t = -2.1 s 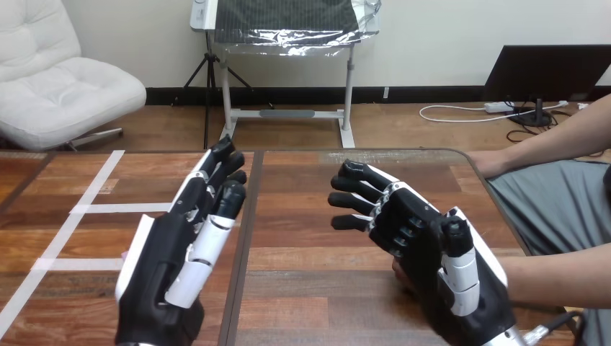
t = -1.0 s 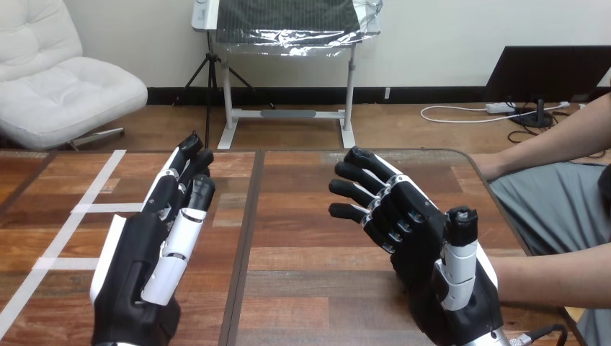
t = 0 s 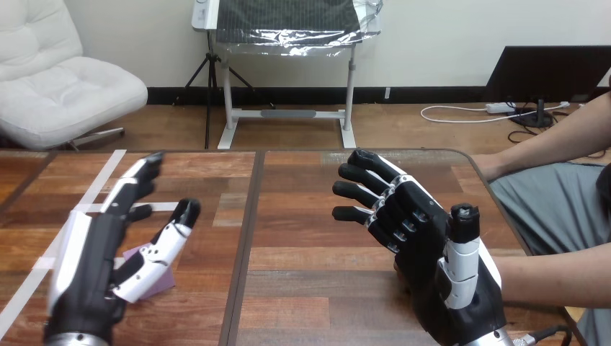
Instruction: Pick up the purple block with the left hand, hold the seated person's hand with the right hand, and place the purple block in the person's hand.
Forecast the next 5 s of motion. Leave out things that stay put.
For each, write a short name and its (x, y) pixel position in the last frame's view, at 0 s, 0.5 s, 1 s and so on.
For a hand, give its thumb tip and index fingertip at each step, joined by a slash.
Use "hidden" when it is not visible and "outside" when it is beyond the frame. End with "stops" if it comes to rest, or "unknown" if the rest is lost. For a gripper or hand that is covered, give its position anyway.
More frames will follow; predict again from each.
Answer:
left robot hand: (192, 202)/(160, 154) (171, 205)/(129, 155) (156, 208)/(109, 157) (152, 216)/(103, 166) (158, 229)/(110, 180) (169, 246)/(124, 197) (176, 259)/(135, 209) (182, 269)/(144, 219) (182, 279)/(146, 228) (178, 288)/(146, 235) (174, 288)/(146, 239)
right robot hand: (465, 208)/(352, 156) (468, 208)/(355, 156) (469, 206)/(358, 155) (469, 205)/(359, 155) (470, 205)/(360, 154) (472, 205)/(361, 152) (474, 205)/(362, 152) stops

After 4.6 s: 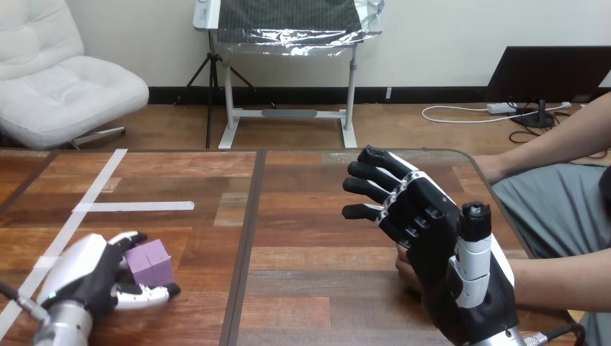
purple block: (150, 269) (150, 269) (150, 269) (152, 270) (156, 271) (159, 271) (167, 266) (183, 254) (198, 239) (206, 215) (213, 185)
left robot hand: (178, 290)/(146, 236) (174, 287)/(146, 239) (169, 285)/(146, 243) (170, 285)/(149, 246) (176, 286)/(153, 248) (179, 287)/(155, 249) (187, 283)/(162, 244) (204, 272)/(175, 231) (220, 260)/(187, 216) (231, 239)/(197, 190) (238, 212)/(203, 156)
right robot hand: (476, 206)/(362, 152) (478, 205)/(363, 150) (479, 204)/(363, 148) (480, 204)/(364, 146) (481, 204)/(364, 146) (481, 204)/(364, 146) (475, 205)/(366, 147) (461, 207)/(370, 148) (446, 209)/(374, 150) (428, 210)/(381, 152) (418, 214)/(392, 144)

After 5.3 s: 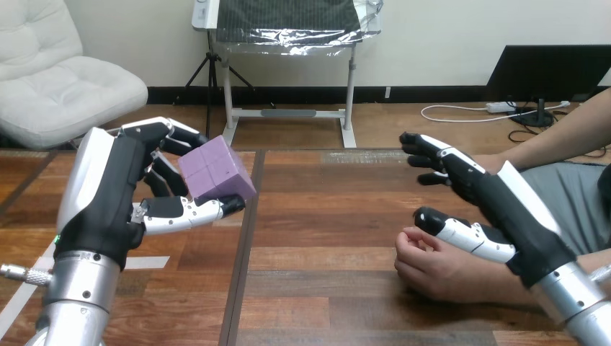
purple block: (218, 174) (221, 178) (220, 184) (221, 185) (222, 186) (224, 187) stops
left robot hand: (243, 202)/(207, 142) (245, 205)/(211, 146) (245, 212)/(210, 153) (246, 214)/(212, 154) (247, 215)/(213, 155) (248, 216)/(215, 156) (249, 218)/(217, 157) stops
right robot hand: (417, 216)/(401, 138) (424, 234)/(416, 152) (443, 248)/(439, 169) (456, 260)/(455, 179) (469, 272)/(471, 190) (481, 286)/(483, 200) (490, 304)/(486, 212) (492, 318)/(480, 223) (497, 328)/(473, 232) (500, 331)/(471, 238) (500, 330)/(471, 244)

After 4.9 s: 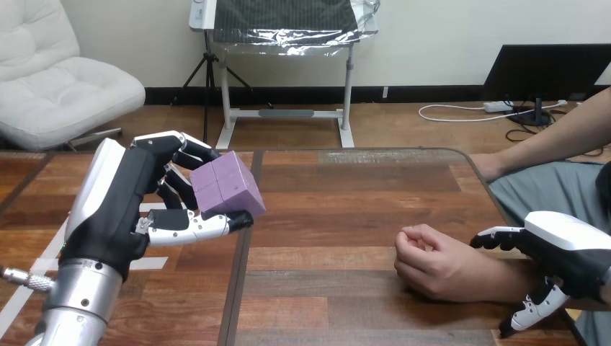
purple block: (228, 187) (230, 187) (229, 186) (227, 184) (226, 184) (226, 184) (228, 185) (234, 190) (242, 194) (254, 199) (267, 203)
left robot hand: (252, 218)/(221, 157) (254, 219)/(223, 156) (253, 218)/(222, 155) (251, 216)/(221, 153) (250, 216)/(219, 153) (250, 216)/(219, 153) (252, 217)/(221, 154) (255, 220)/(226, 160) (262, 223)/(234, 166) (272, 225)/(246, 172) (285, 228)/(259, 176)
right robot hand: (500, 331)/(471, 243) (497, 328)/(473, 247) (495, 324)/(476, 248) (493, 319)/(479, 249) (492, 316)/(483, 252) (492, 314)/(488, 254) (492, 309)/(489, 254) (491, 307)/(488, 251) (487, 300)/(484, 244) (479, 289)/(475, 235) (465, 279)/(464, 227)
human hand on the left: (402, 228)/(400, 235) (402, 228)/(400, 234) (401, 227)/(400, 234) (401, 227)/(400, 233) (400, 227)/(399, 234) (400, 227)/(399, 234) (399, 227)/(397, 235) (396, 226)/(384, 238) (392, 219)/(369, 246) (384, 207)/(354, 255) (373, 198)/(341, 260)

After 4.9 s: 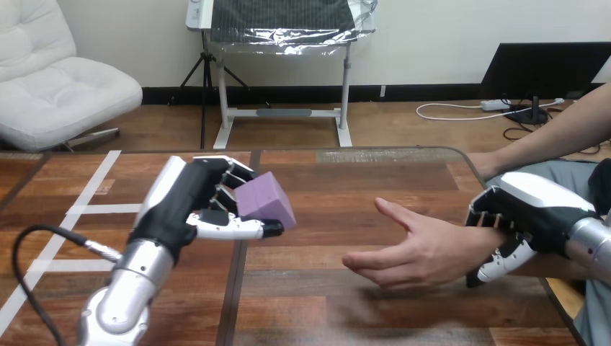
purple block: (264, 203) (277, 205) (295, 203) (313, 202) (323, 202) (328, 207) (333, 211) (337, 212) (337, 206) (338, 199) (337, 194)
left robot hand: (283, 228)/(257, 176) (294, 228)/(268, 179) (311, 226)/(287, 177) (329, 224)/(307, 178) (339, 222)/(318, 179) (344, 225)/(324, 183) (349, 230)/(330, 188) (352, 231)/(335, 189) (357, 221)/(339, 182) (358, 200)/(340, 173) (350, 182)/(338, 167)
right robot hand: (468, 281)/(467, 228) (456, 273)/(454, 221) (436, 265)/(434, 214) (420, 260)/(417, 209) (411, 259)/(409, 210) (411, 263)/(409, 216) (413, 268)/(412, 222) (413, 270)/(414, 225) (407, 264)/(413, 220) (399, 248)/(410, 211) (394, 233)/(397, 185)
human hand on the left: (375, 200)/(344, 260) (364, 191)/(328, 258) (347, 180)/(307, 252) (334, 170)/(295, 241) (331, 167)/(299, 233) (336, 172)/(306, 236) (342, 177)/(311, 240) (347, 179)/(314, 241) (349, 172)/(314, 236) (352, 165)/(315, 225) (351, 160)/(314, 216)

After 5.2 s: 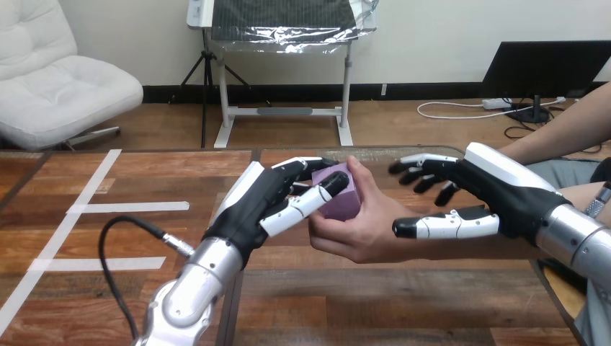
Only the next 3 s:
purple block: (336, 192) (335, 192) (335, 192) (338, 195) (341, 196) (345, 197) (347, 199)
left robot hand: (346, 177)/(337, 163) (328, 167)/(319, 149) (297, 163)/(289, 142) (256, 166)/(254, 145) (221, 164)/(228, 142) (198, 166)/(215, 143) (189, 171)/(210, 149)
right robot hand: (393, 227)/(390, 169) (393, 211)/(389, 147) (390, 201)/(382, 140) (410, 189)/(379, 134) (431, 184)/(378, 128) (452, 186)/(381, 120) (463, 190)/(383, 115)
human hand on the left: (350, 158)/(312, 212) (348, 158)/(311, 207) (348, 158)/(311, 205) (352, 160)/(315, 207) (355, 162)/(318, 207) (359, 164)/(321, 209) (361, 165)/(323, 211)

